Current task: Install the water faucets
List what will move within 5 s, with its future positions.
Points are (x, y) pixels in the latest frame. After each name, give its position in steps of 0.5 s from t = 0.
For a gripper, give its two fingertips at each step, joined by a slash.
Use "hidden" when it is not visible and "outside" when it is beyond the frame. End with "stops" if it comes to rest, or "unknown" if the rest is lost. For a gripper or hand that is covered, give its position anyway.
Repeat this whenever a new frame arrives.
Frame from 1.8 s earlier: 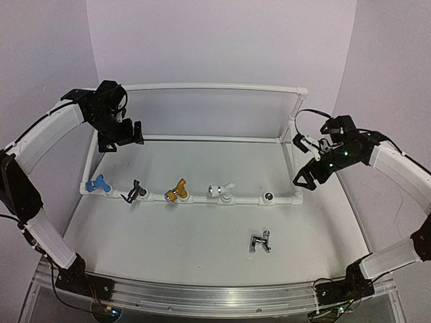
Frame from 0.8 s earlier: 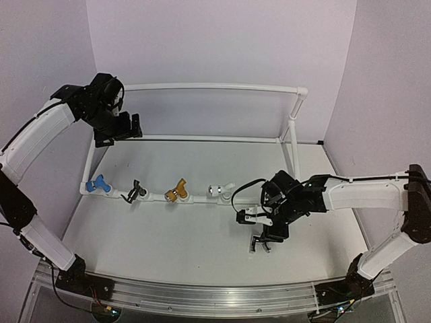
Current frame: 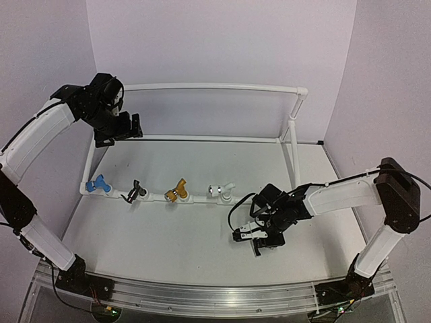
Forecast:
chrome lever faucet: (261, 243) (256, 215) (242, 182) (234, 169) (233, 168) (234, 170) (234, 170) (234, 170) (236, 172) (238, 162) (240, 151)
robot's left gripper: (114, 143)/(142, 136) (124, 130)/(150, 121) (176, 128)/(193, 115) (219, 160)/(234, 152) (228, 155)/(240, 148) (233, 157)/(242, 151) (233, 162)/(241, 158) (235, 163)/(240, 160) (238, 160)/(241, 158) (239, 155)/(241, 152) (238, 138)/(239, 133)
robot's right gripper: (259, 246)/(257, 237) (251, 217)/(250, 210) (238, 182)/(235, 172) (229, 176)/(226, 166) (231, 177)/(228, 167) (231, 178)/(228, 168) (231, 179)/(229, 169) (232, 179)/(229, 169) (237, 189)/(230, 162) (259, 179)/(262, 136) (262, 171)/(271, 129)

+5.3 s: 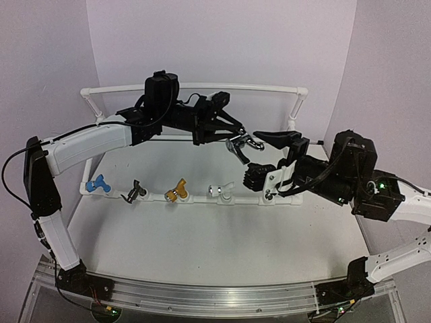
chrome lever faucet: (242, 145) (241, 145) (241, 147) (240, 145) (240, 145) (240, 144) (240, 144) (240, 144) (246, 142) (267, 138) (270, 171)
robot's left gripper: (240, 132)/(241, 127) (241, 134)/(241, 129) (241, 136)/(242, 130) (241, 134)/(241, 129) (242, 134)/(242, 129) (242, 134)/(242, 128) (242, 135)/(242, 129) (242, 135)/(242, 129) (227, 139)/(233, 111) (193, 133)/(208, 112) (163, 125)/(181, 107)
robot's right gripper: (250, 163)/(255, 134) (244, 154)/(247, 138) (240, 150)/(242, 138) (242, 147)/(244, 135) (245, 145)/(248, 133) (245, 141)/(247, 134) (244, 143)/(246, 132) (242, 143)/(243, 136) (252, 138)/(254, 132) (274, 130)/(276, 126) (278, 183)/(277, 179)

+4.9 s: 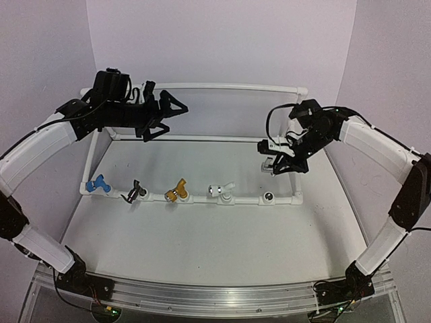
chrome lever faucet: (271, 166) (269, 190) (267, 195) stops
robot's left gripper: (169, 129)/(187, 110) (161, 124)/(179, 106) stops
robot's right gripper: (275, 172)/(275, 168) (276, 191)/(274, 187) (269, 198)/(266, 194) stops

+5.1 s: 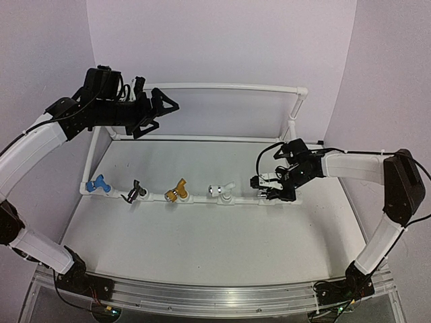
chrome lever faucet: (267, 193) (267, 192) (268, 190) (268, 188) (270, 186) stops
robot's right gripper: (269, 197)/(269, 193) (270, 196)/(271, 193) (270, 195)/(272, 192) (270, 194)/(272, 191) (271, 192)/(274, 190) (272, 192)/(275, 191) (272, 191)/(276, 191) (272, 193)/(286, 192) (269, 186)/(292, 182) (280, 176)/(287, 146) (286, 187)/(267, 167)

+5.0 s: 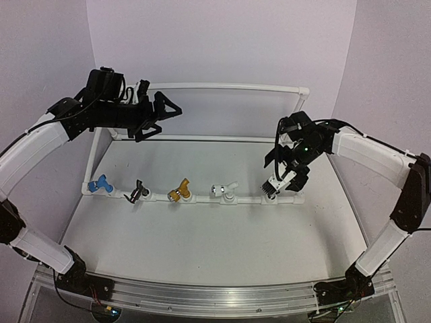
robot's left gripper: (161, 129)/(181, 112) (154, 123)/(172, 104) (157, 125)/(175, 107) (157, 125)/(175, 107) (156, 125)/(175, 107) (156, 125)/(175, 107) (156, 124)/(175, 107) stops
robot's right gripper: (286, 187)/(267, 167) (288, 188)/(268, 172) (283, 193)/(267, 179) (279, 190)/(269, 181) (277, 188)/(270, 182) (278, 191)/(272, 186) (276, 193)/(273, 190) stops

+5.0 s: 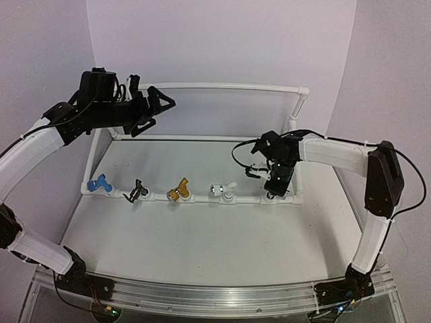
robot's left gripper: (155, 121)/(174, 104) (155, 124)/(174, 106) (155, 125)/(174, 107) (155, 125)/(174, 107) (154, 126)/(174, 108) (155, 129)/(175, 112) (159, 129)/(179, 113) stops
robot's right gripper: (273, 194)/(274, 191) (272, 195)/(274, 192) (266, 201)/(272, 196) (257, 204)/(271, 193) (258, 191)/(271, 176) (288, 184)/(278, 156) (290, 206)/(276, 180) (284, 208)/(271, 183) (283, 208)/(270, 186) (279, 206)/(270, 188) (278, 206)/(271, 190)

